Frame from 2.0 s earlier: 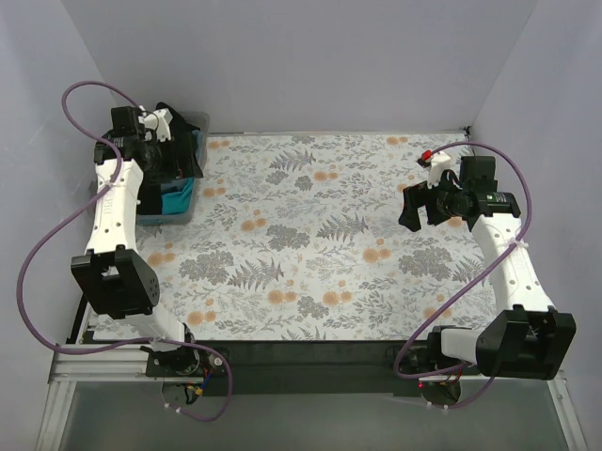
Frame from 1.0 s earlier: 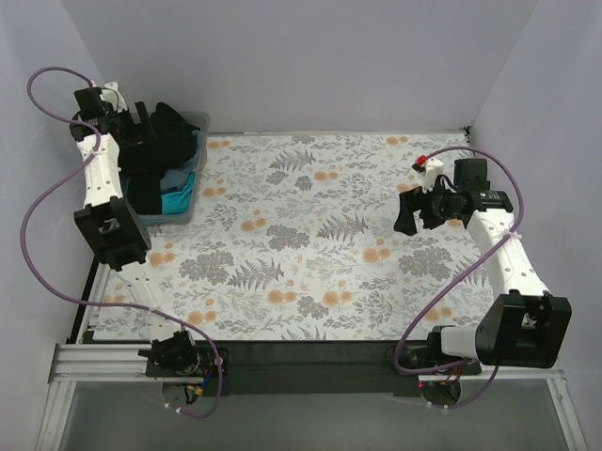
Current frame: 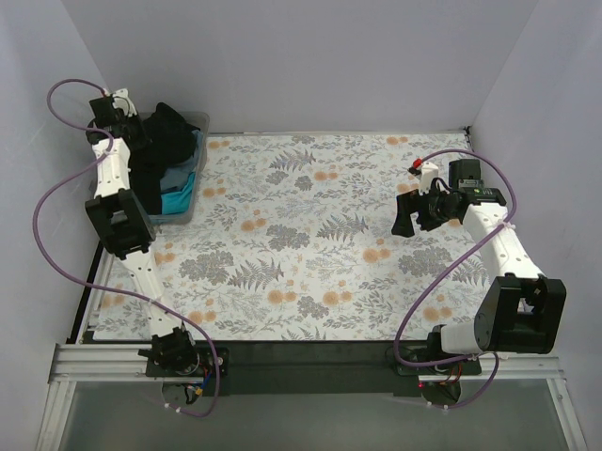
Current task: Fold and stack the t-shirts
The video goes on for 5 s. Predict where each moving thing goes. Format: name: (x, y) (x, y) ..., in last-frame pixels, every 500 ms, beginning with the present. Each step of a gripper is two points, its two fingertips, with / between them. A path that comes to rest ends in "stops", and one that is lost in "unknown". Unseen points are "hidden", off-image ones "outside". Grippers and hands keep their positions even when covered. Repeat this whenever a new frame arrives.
black t-shirt: (158, 153) (148, 122) (216, 100) (309, 157) (310, 236) (310, 236) (310, 236) (310, 236) (310, 236) (300, 259) (299, 260)
robot's left gripper: (150, 141)/(151, 140) (135, 74)/(136, 74) (215, 13)/(217, 14) (235, 40)/(242, 46) (223, 161)/(242, 163) (265, 187)/(283, 198) (290, 176)/(308, 192) (286, 179)/(305, 192) (267, 190)/(268, 190) (226, 252)/(236, 259) (259, 181)/(275, 189)
robot's right gripper: (393, 231)/(416, 221) (392, 228)/(415, 220) (412, 193)/(434, 187) (413, 194)/(435, 189) (424, 211)/(448, 205) (426, 254)/(446, 251) (416, 249)/(431, 246) (424, 253)/(424, 253) (436, 246)/(436, 246) (426, 270)/(426, 270) (425, 269)/(425, 269)

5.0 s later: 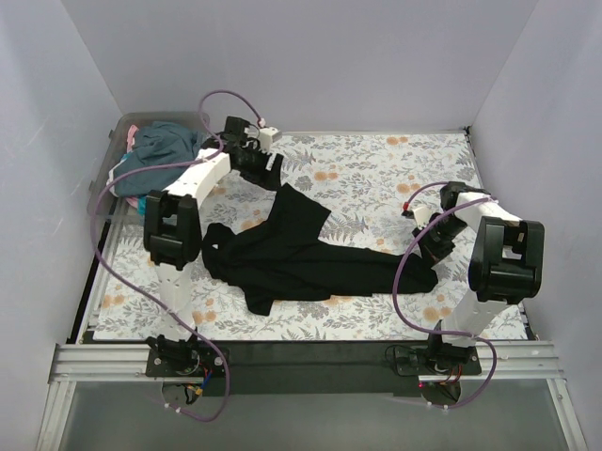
black t-shirt: (299, 260) (299, 260) (299, 260) (290, 241) (282, 230) (282, 231) (282, 231) (283, 230) (289, 221) (315, 154) (327, 147)
robot's left gripper: (263, 181)/(279, 189) (273, 178)/(289, 184) (288, 189)/(290, 190) (262, 145)/(263, 146) (248, 139)/(249, 139) (251, 145)/(252, 145) (249, 151)/(251, 152) (249, 151)/(250, 152) (237, 134)/(238, 134) (191, 38)/(193, 38) (153, 23)/(156, 24)
robot's right gripper: (425, 269)/(425, 269) (425, 268)/(425, 268) (425, 267)/(425, 267) (417, 228)/(428, 223) (412, 224)/(422, 221) (410, 212)/(420, 210) (404, 212)/(413, 209) (409, 209)/(411, 209) (420, 190)/(420, 190) (479, 103)/(479, 103) (541, 71)/(541, 71)

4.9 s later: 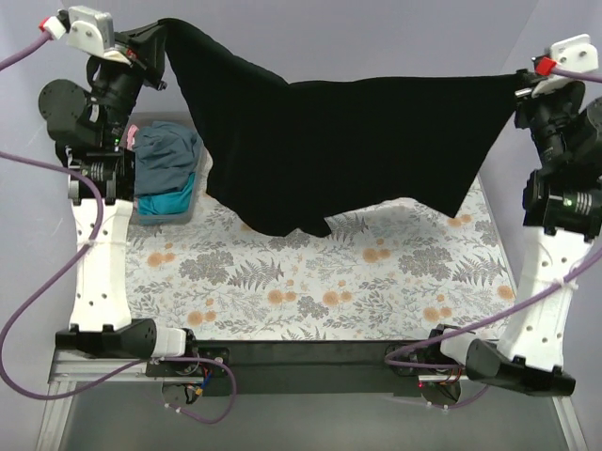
black t-shirt: (329, 141) (315, 183) (334, 257) (338, 257) (342, 256) (343, 249) (343, 247) (343, 249) (344, 253) (344, 260) (344, 263)
robot's left gripper: (159, 20)/(161, 21) (22, 73)/(27, 75) (114, 70)/(117, 71) (225, 140)/(226, 141) (250, 132)/(251, 133) (256, 134)/(257, 134) (267, 147)/(268, 148) (269, 136)/(270, 137) (264, 174)/(266, 175) (273, 200)/(274, 201) (271, 220)/(272, 221)
robot's right gripper: (527, 72)/(527, 72) outside (591, 77)/(591, 77) (465, 163)/(465, 163) (448, 164)/(448, 164) (450, 161)/(450, 161) (450, 158)/(450, 158) (448, 163)/(448, 163) (457, 163)/(457, 163) (456, 173)/(456, 173) (457, 184)/(457, 184)

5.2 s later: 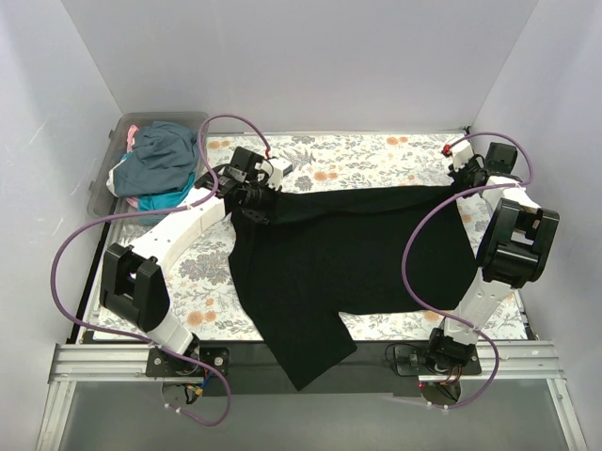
black t-shirt: (344, 264) (344, 266) (345, 266) (346, 267) (346, 267) (346, 263) (346, 259) (345, 253) (342, 247) stops
robot's left gripper: (273, 219)/(275, 220) (275, 224)/(276, 225) (274, 231)/(279, 234) (240, 199)/(255, 201) (230, 196)/(242, 195) (229, 205)/(238, 205) (234, 205)/(235, 205) (231, 183)/(233, 183) (234, 163)/(246, 165) (256, 235)/(265, 235) (259, 235)/(269, 235)
robot's right gripper: (457, 184)/(457, 184) (459, 185)/(459, 185) (458, 194)/(460, 192) (462, 185)/(473, 177) (422, 200)/(428, 196) (428, 199)/(433, 195) (430, 198)/(435, 194) (427, 191)/(434, 187) (424, 176)/(431, 171) (335, 176)/(339, 171) (299, 207)/(303, 199)

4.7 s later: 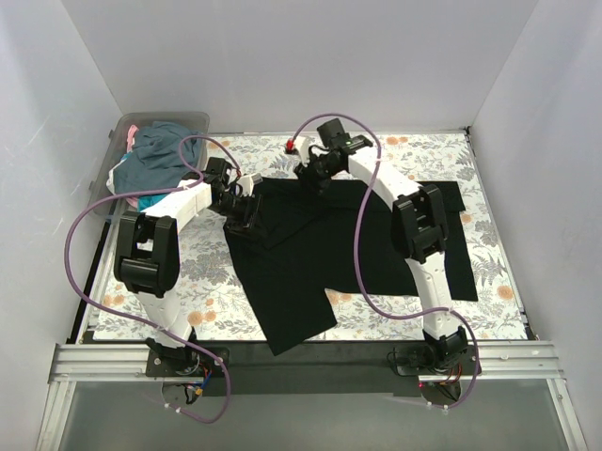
robot's right gripper: (303, 197)/(306, 190) (296, 204)/(301, 196) (295, 208)/(297, 205) (296, 206)/(296, 206) (294, 198)/(294, 198) (296, 201)/(296, 201) (298, 202)/(298, 202) (300, 199)/(300, 199) (303, 206)/(303, 206) (304, 212)/(304, 212) (307, 221)/(307, 221)

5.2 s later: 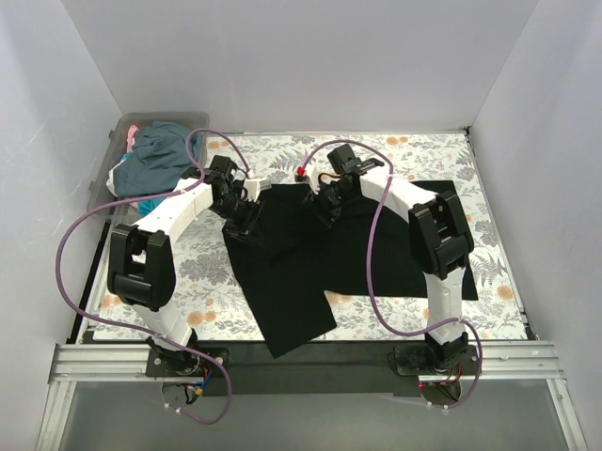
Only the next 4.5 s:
robot's left gripper: (259, 246)/(265, 247) (269, 219)/(280, 221) (293, 216)/(306, 219) (298, 222)/(311, 224) (299, 222)/(311, 224) (298, 222)/(311, 224) (298, 222)/(310, 224) (297, 222)/(309, 224) (297, 222)/(307, 224) (312, 235)/(321, 238)
robot's right gripper: (310, 232)/(315, 220) (393, 196)/(401, 192) (416, 205)/(424, 204) (432, 205)/(446, 203) (452, 198)/(469, 199) (450, 205)/(464, 207) (453, 204)/(453, 204) (459, 200)/(459, 200) (450, 206)/(461, 209) (450, 200)/(466, 204)

